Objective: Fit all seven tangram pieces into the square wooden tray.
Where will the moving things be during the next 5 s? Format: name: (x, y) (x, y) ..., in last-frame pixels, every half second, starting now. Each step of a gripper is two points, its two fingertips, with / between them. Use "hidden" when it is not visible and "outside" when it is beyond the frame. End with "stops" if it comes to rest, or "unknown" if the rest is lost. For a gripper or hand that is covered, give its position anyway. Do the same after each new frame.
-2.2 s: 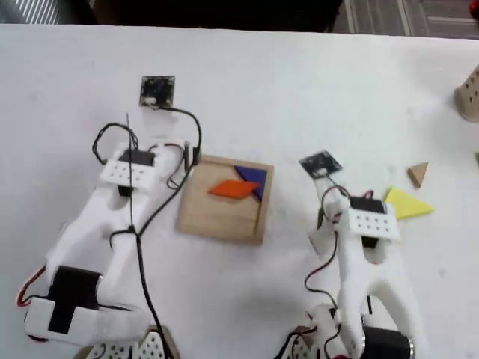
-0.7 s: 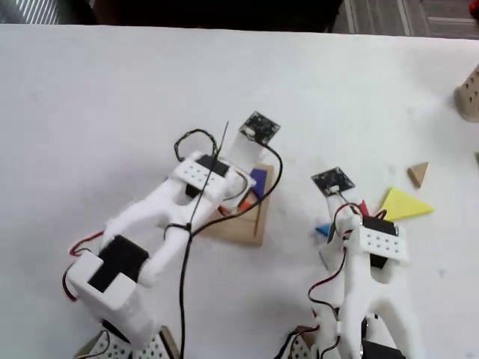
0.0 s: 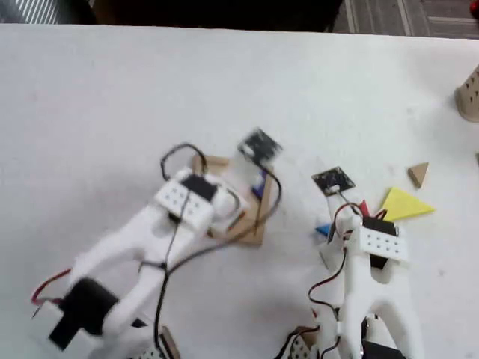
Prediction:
square wooden tray: (226, 199) (226, 199) (226, 200) (226, 200) (226, 200) (226, 200) (226, 200) (226, 200) (224, 197) (222, 192) (219, 188)
orange parallelogram: hidden hidden (220, 207) (211, 206) (214, 208) (230, 217) (237, 220) (237, 220) hidden hidden hidden
purple triangle: (254, 179) (254, 179) (254, 179) (254, 179) (254, 179) (254, 179) (254, 179) (254, 179) (251, 175) (246, 169) (242, 162)
left gripper: (211, 208)/(217, 212) (228, 218)/(234, 222) (225, 196)/(231, 200) (208, 184)/(214, 187) (187, 194)/(193, 197) (208, 207)/(213, 211) (216, 213)/(222, 217) (224, 231)/(229, 236) (230, 232)/(234, 238) (232, 221)/(237, 226) (235, 209)/(240, 214)

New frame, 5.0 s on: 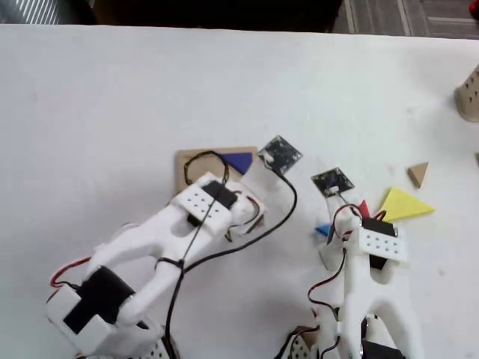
orange parallelogram: hidden hidden hidden (228, 200) (222, 200) (227, 194) (230, 193) (234, 193) (241, 194) (250, 195) (250, 195)
left gripper: (235, 209)/(240, 214) (235, 202)/(241, 207) (238, 205)/(244, 210) (229, 195)/(235, 199) (209, 181)/(215, 184) (207, 198)/(213, 202) (206, 194)/(212, 197) (205, 189)/(211, 193) (216, 191)/(222, 194) (231, 195)/(237, 198) (232, 192)/(238, 195)

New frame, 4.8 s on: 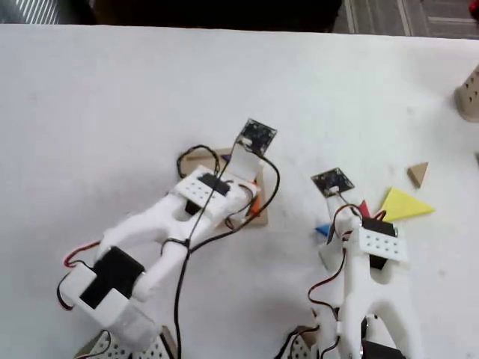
left gripper: (231, 195)/(237, 198) (234, 187)/(240, 190) (237, 197)/(242, 201) (230, 190)/(236, 193) (223, 182)/(229, 184) (215, 175)/(221, 177) (205, 169)/(211, 171) (196, 163)/(202, 165) (157, 176)/(164, 176) (162, 182)/(168, 182) (181, 183)/(188, 184)

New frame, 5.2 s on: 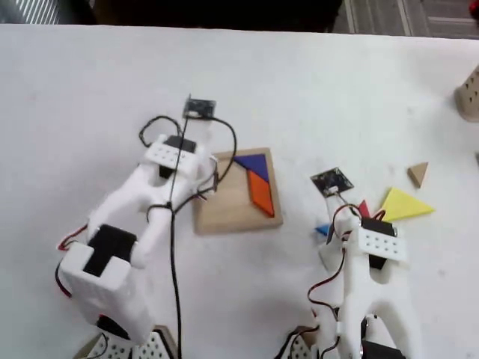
square wooden tray: (235, 191) (252, 212) stops
orange parallelogram: (260, 193) (275, 223) (275, 223) (275, 223) (276, 224) stops
purple triangle: (255, 165) (281, 195) stops
left gripper: (190, 183)/(197, 185) (216, 190)/(222, 192) (210, 190)/(216, 192) (227, 186)/(233, 188) (241, 196)/(247, 199) (256, 206)/(262, 209) (258, 207)/(264, 209) (239, 194)/(245, 196) (221, 180)/(227, 183) (179, 167)/(185, 168) (150, 165)/(157, 165)
right gripper: (348, 243)/(326, 263) (348, 243)/(326, 263) (348, 243)/(326, 263) (348, 243)/(326, 263) (348, 243)/(326, 264) (347, 244)/(326, 264) (347, 244)/(326, 264) (347, 244)/(326, 264) (347, 244)/(326, 264) (347, 244)/(326, 264) (371, 223)/(345, 235)

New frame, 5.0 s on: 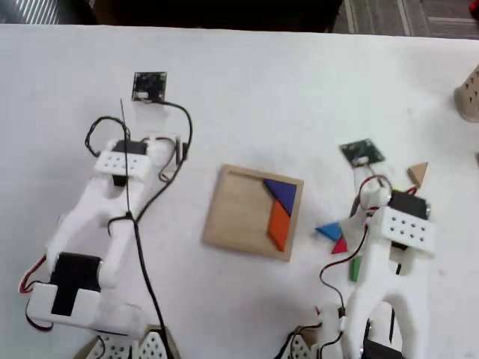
left gripper: (150, 165)/(157, 165) (150, 163)/(156, 164) (150, 163)/(156, 164) (150, 164)/(157, 164) (152, 165)/(158, 166) (153, 167)/(160, 167) (156, 169)/(163, 170) (162, 173)/(169, 175) stops
right gripper: (371, 223)/(345, 235) (402, 206)/(373, 211) (411, 213)/(384, 209) (407, 219)/(381, 211) (382, 221)/(355, 218) (357, 224)/(330, 225) (348, 231)/(321, 237) (349, 232)/(323, 238) (362, 228)/(335, 233) (388, 200)/(357, 192) (395, 183)/(364, 173)

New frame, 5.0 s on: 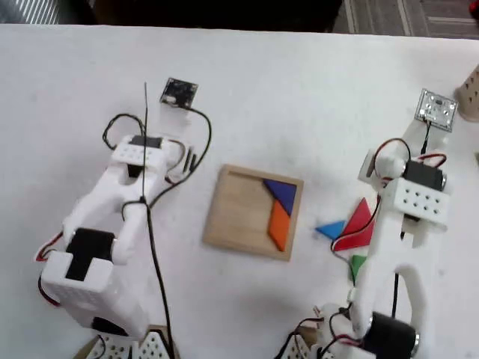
right gripper: (395, 183)/(364, 173) (378, 191)/(347, 183) (360, 198)/(330, 193) (344, 205)/(316, 204) (338, 212)/(315, 220) (333, 219)/(315, 235) (336, 226)/(321, 247) (336, 226)/(321, 247) (336, 226)/(325, 248) (337, 228)/(330, 251) (339, 225)/(331, 247)

